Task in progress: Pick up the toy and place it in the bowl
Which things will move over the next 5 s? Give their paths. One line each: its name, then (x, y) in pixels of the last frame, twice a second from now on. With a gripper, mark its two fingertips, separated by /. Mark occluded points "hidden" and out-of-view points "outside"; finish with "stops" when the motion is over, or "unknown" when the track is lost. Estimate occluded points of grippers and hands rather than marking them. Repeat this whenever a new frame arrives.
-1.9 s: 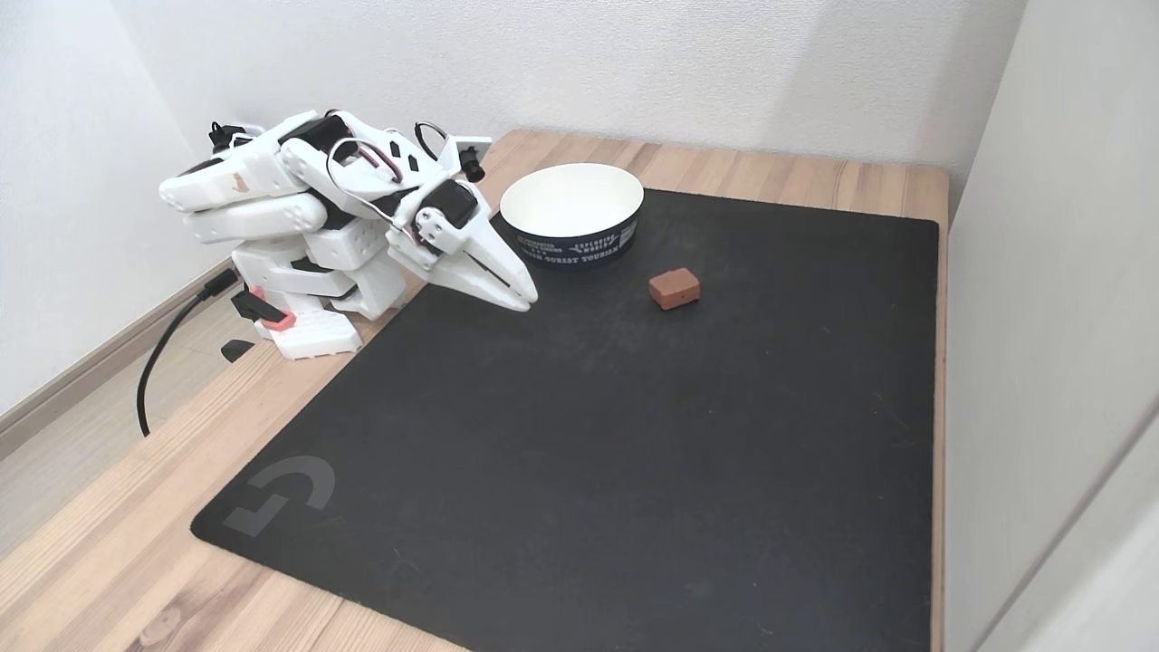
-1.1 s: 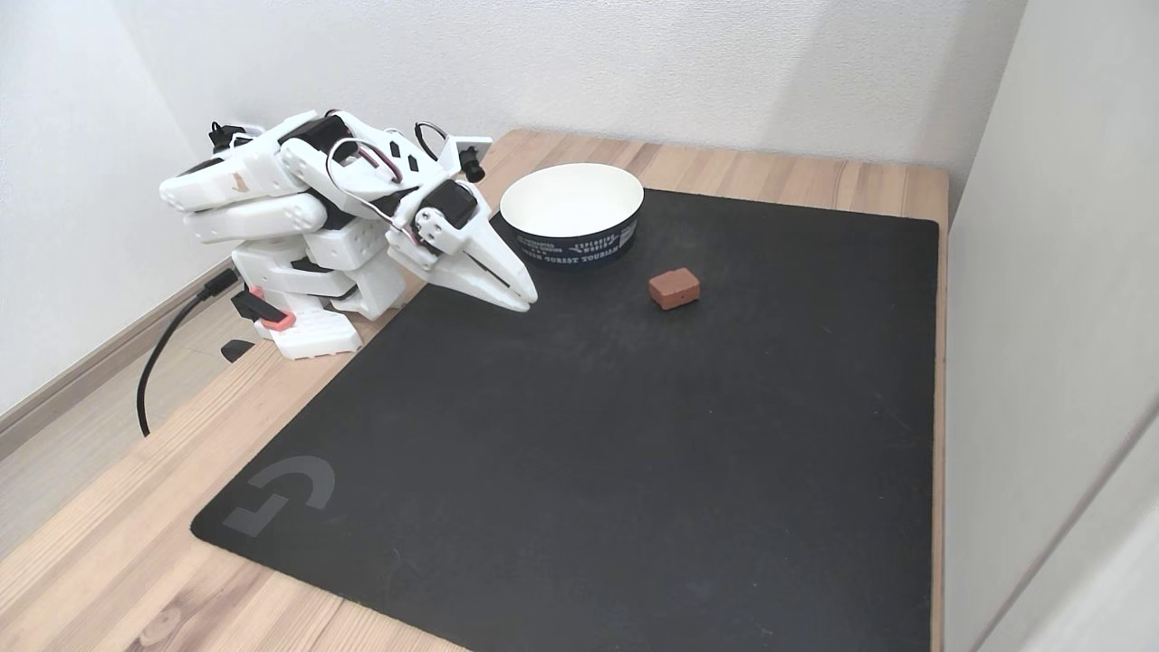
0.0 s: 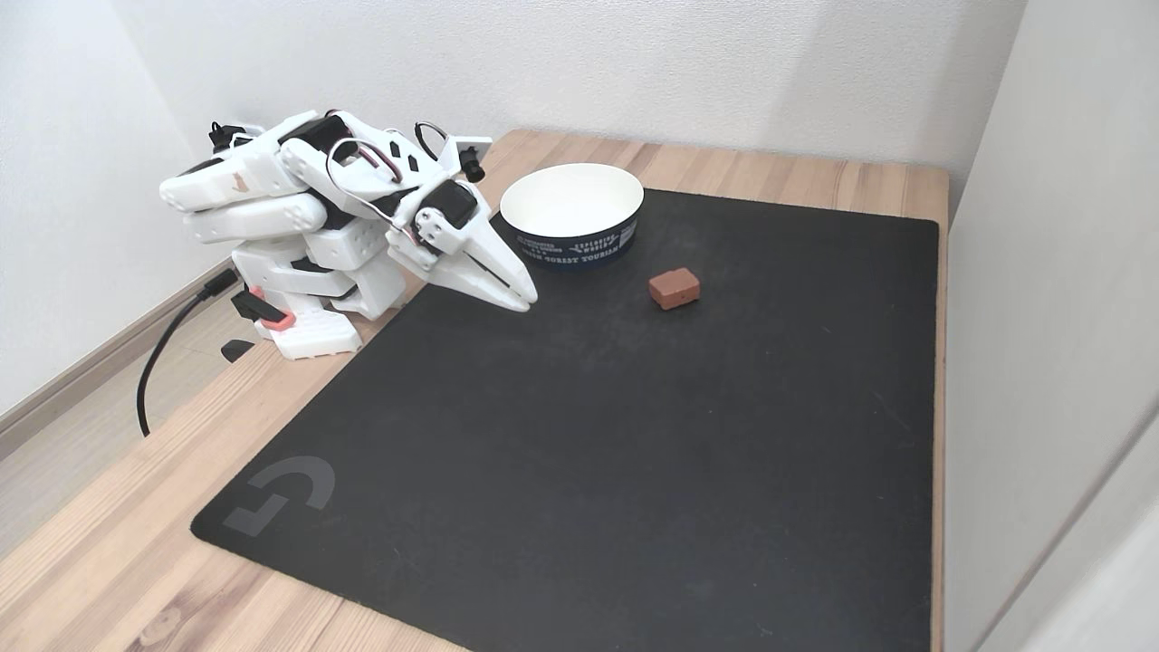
gripper: (530, 311)/(530, 310) (530, 311)/(530, 310) (530, 311)/(530, 310) (530, 311)/(530, 310) (530, 311)/(530, 310) (528, 312)/(529, 312) (527, 278)/(527, 278) (591, 239)/(591, 239) (656, 240)/(656, 240) (683, 261)/(683, 261) (675, 262)/(675, 262)

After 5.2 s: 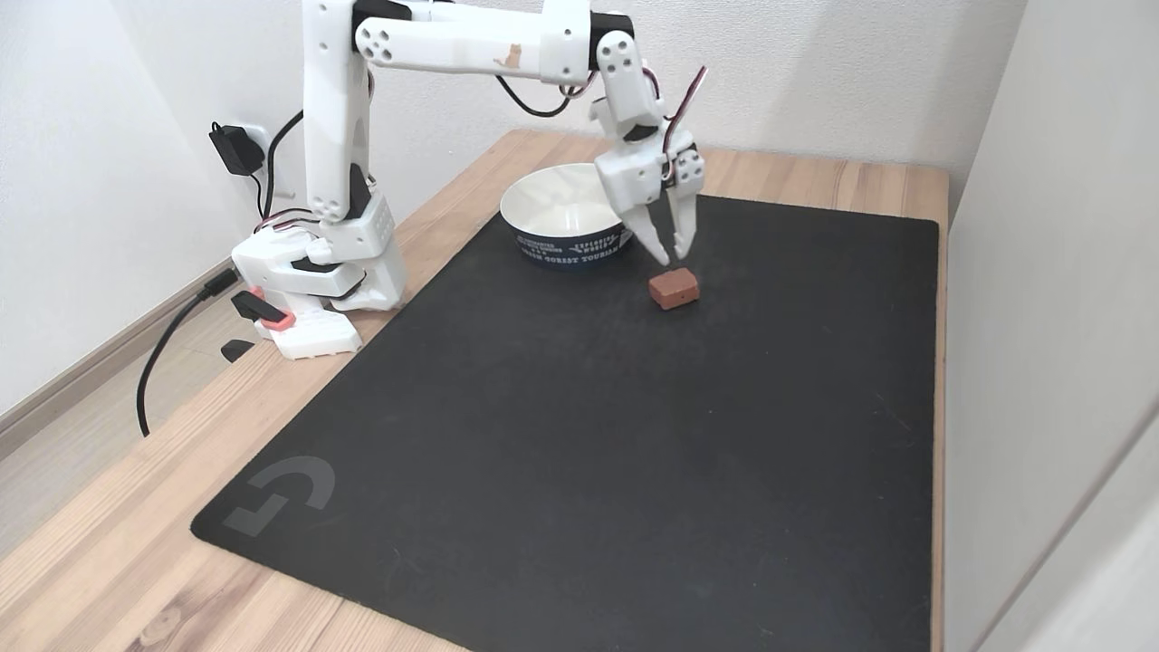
brown toy block: (674, 288) (674, 288) (674, 288) (674, 288) (674, 288) (674, 288) (670, 290) (698, 221) (691, 147) (598, 138) (597, 171)
gripper: (672, 262)/(673, 262) (664, 266)/(664, 266) (651, 272)/(704, 249) (651, 273)/(703, 251) (647, 304)/(700, 286) (639, 323)/(691, 307) (643, 323)/(655, 320) (690, 289)/(701, 284) (700, 131)/(710, 121) (597, 156)/(605, 147) (562, 208)/(569, 200)

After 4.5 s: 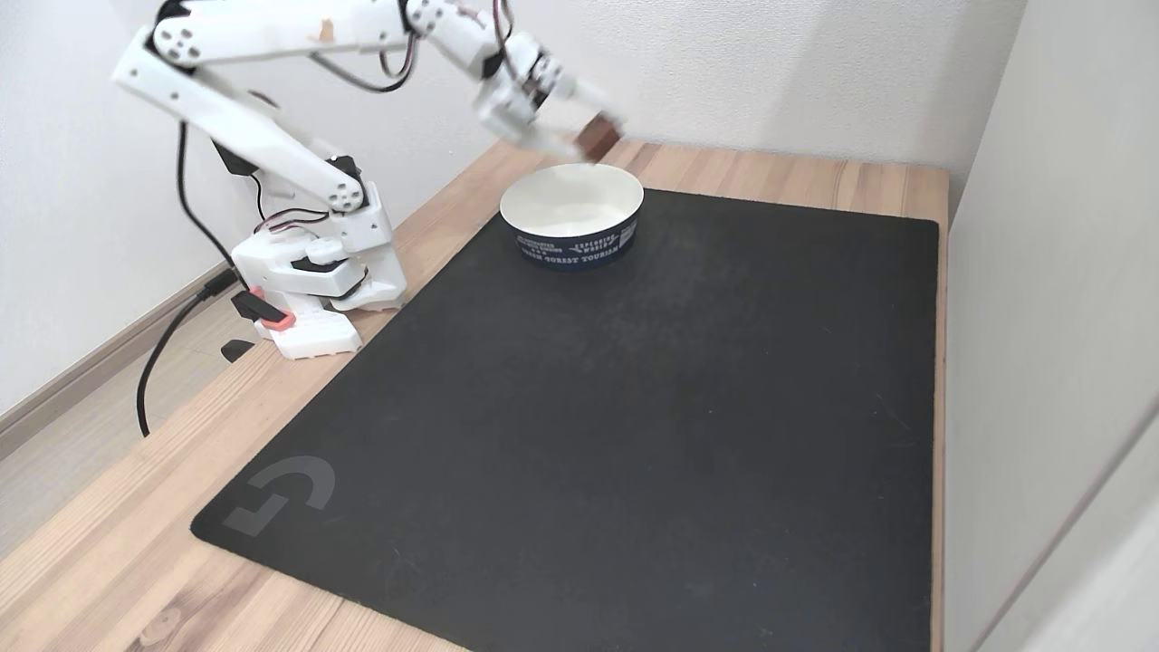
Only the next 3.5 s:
brown toy block: (598, 138) (597, 171) (596, 205) stops
gripper: (597, 156)/(605, 147) (562, 208)/(569, 200) (561, 213)/(586, 185) (590, 176)/(590, 175) (555, 221)/(555, 220) (546, 287)/(547, 286) (530, 310)/(530, 310) (530, 310)/(530, 310)

